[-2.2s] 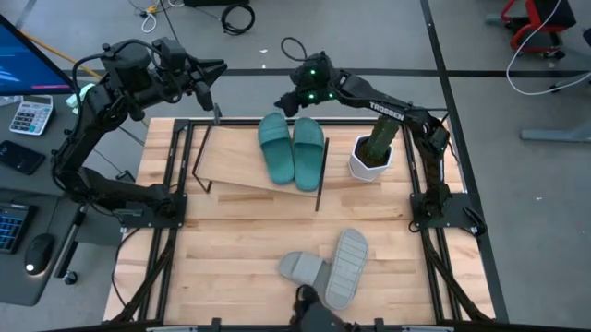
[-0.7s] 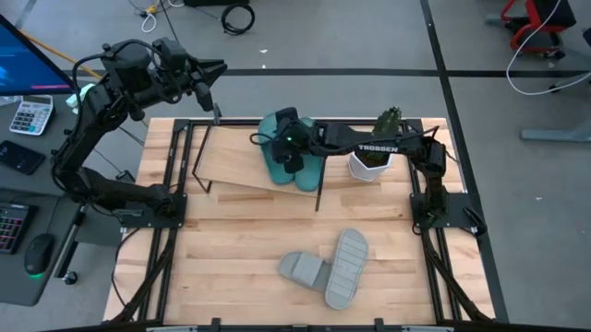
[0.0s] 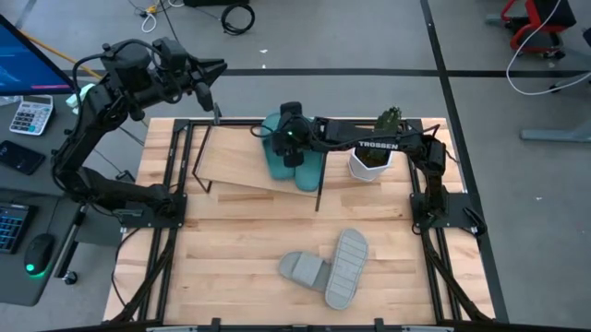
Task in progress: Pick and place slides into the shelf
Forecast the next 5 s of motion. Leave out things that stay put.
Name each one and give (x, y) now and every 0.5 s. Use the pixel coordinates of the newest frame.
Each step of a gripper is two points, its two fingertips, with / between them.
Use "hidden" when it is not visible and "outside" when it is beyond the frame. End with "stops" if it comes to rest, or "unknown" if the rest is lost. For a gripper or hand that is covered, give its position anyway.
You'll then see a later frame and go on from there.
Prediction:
robot's left gripper: (225, 61)/(227, 64) (229, 59)/(232, 63) (229, 59)/(232, 62) (232, 70)/(235, 73) (240, 100)/(241, 103) (253, 171)/(253, 171) (264, 229)/(264, 230) (255, 251)/(255, 254) stops
robot's right gripper: (278, 132)/(278, 131) (280, 134)/(280, 133) (280, 141)/(280, 131) (296, 139)/(299, 127) (341, 169)/(343, 161) (363, 215)/(365, 209) (360, 263)/(361, 257) (333, 293)/(332, 285) (315, 289)/(310, 276) (320, 271)/(312, 259) (312, 262)/(307, 253)

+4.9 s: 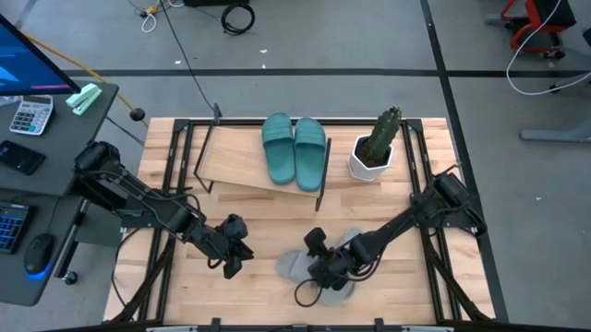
grey slide: (314, 274) (304, 274) (305, 267) (304, 273) (303, 270) (303, 263) (308, 256) (306, 262) (304, 259) (309, 253) (330, 248)
grey slide: (343, 267) (335, 271) (341, 270) (340, 272) (339, 268) (338, 261) (342, 256) (342, 260) (338, 256) (341, 253) (357, 254)
robot's right gripper: (313, 263)/(307, 253) (299, 259)/(299, 258) (302, 256)/(302, 255) (303, 253)/(303, 253) (297, 264)/(297, 264) (295, 240)/(295, 239) (299, 229)/(299, 228) (295, 242)/(294, 241) (293, 240)/(293, 240) (304, 228)/(304, 227) (311, 222)/(310, 221)

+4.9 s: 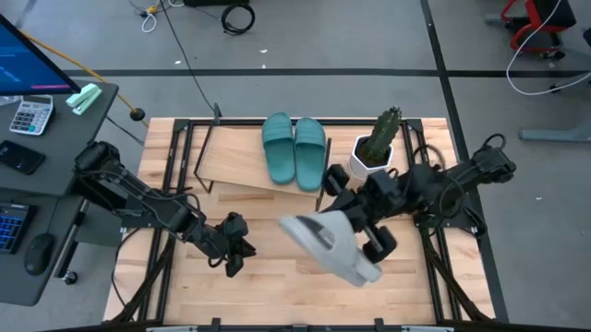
grey slide: (330, 246) (330, 255) (330, 263) (331, 271) (322, 272) (306, 238) (306, 266) (307, 255) (303, 260) (302, 270) (302, 270)
grey slide: (356, 255) (360, 254) (365, 254) (369, 254) (360, 258) (345, 248) (348, 264) (345, 253) (343, 259) stops
robot's left gripper: (255, 251)/(256, 254) (255, 251)/(256, 254) (255, 250)/(256, 254) (255, 250)/(256, 254) (254, 250)/(255, 253) (254, 250)/(255, 253) (254, 251)/(255, 254) (248, 262)/(249, 265) (246, 264)/(247, 267) (248, 261)/(249, 263) (249, 259)/(249, 262)
robot's right gripper: (318, 216)/(317, 215) (298, 222)/(298, 222) (307, 250)/(307, 249) (315, 254)/(315, 253) (308, 254)/(307, 253) (304, 217)/(304, 216) (297, 250)/(297, 249) (297, 241)/(297, 241) (296, 249)/(296, 245) (304, 267)/(299, 255) (334, 265)/(329, 250)

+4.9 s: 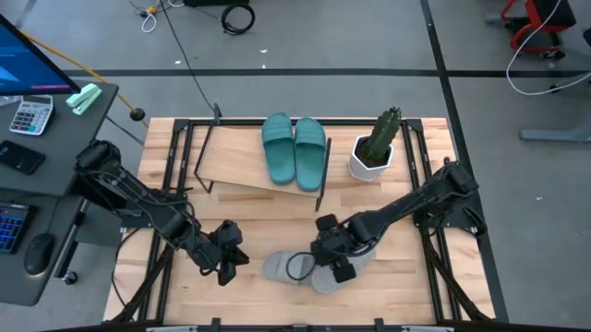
grey slide: (344, 262) (341, 257) (339, 253) (338, 253) (338, 253) (337, 253) (337, 253) (338, 254) (336, 235) (320, 220) (315, 237)
robot's left gripper: (249, 259)/(249, 262) (249, 257)/(250, 260) (247, 257)/(248, 261) (246, 257)/(247, 262) (245, 256)/(246, 261) (243, 260)/(244, 265) (242, 262)/(242, 267) (243, 261)/(243, 265) (247, 253)/(248, 257) (260, 242)/(261, 247) (275, 238)/(275, 244)
robot's right gripper: (327, 263)/(322, 248) (350, 287)/(345, 272) (349, 278)/(345, 268) (342, 271)/(340, 262) (341, 275)/(339, 264) (338, 273)/(335, 261) (335, 267)/(335, 266) (339, 263)/(339, 263) (343, 240)/(343, 240) (337, 217)/(337, 217) (336, 239)/(336, 239)

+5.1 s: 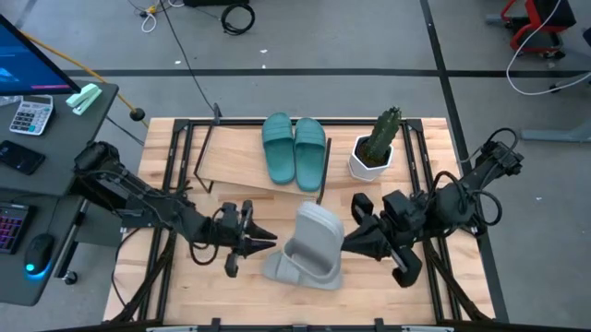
grey slide: (315, 243) (314, 246) (304, 235) (294, 225) (283, 218) (283, 207) (285, 204) (292, 188) (300, 171) (276, 159) (257, 159)
robot's left gripper: (277, 238)/(276, 244) (271, 237)/(265, 243) (275, 235)/(262, 246) (282, 226)/(271, 239) (282, 225)/(272, 238) (281, 227)/(274, 235) (281, 225)/(279, 228) (281, 223)/(280, 226) (288, 209)/(288, 211) (269, 196)/(270, 196) (245, 194)/(246, 194)
robot's right gripper: (338, 245)/(338, 245) (337, 249)/(337, 249) (327, 222)/(327, 222) (324, 215)/(324, 215) (304, 217)/(304, 217) (306, 208)/(306, 208) (307, 211)/(306, 210) (325, 233)/(315, 220) (366, 224)/(361, 211) (363, 227)/(361, 215) (360, 230)/(359, 218)

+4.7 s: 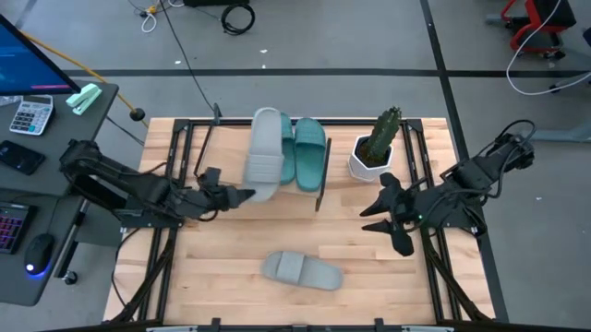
grey slide: (264, 155) (252, 162) (245, 163) (247, 163) (251, 165) (255, 167) (254, 169) (254, 172) stops
robot's left gripper: (255, 191)/(256, 191) (240, 195)/(242, 194) (237, 197)/(238, 196) (236, 195)/(238, 194) (243, 201)/(244, 200) (249, 199)/(251, 198) (246, 195)/(248, 194) (249, 205)/(251, 204) stops
robot's right gripper: (361, 229)/(360, 217) (360, 230)/(359, 218) (358, 229)/(357, 217) (351, 235)/(351, 222) stops

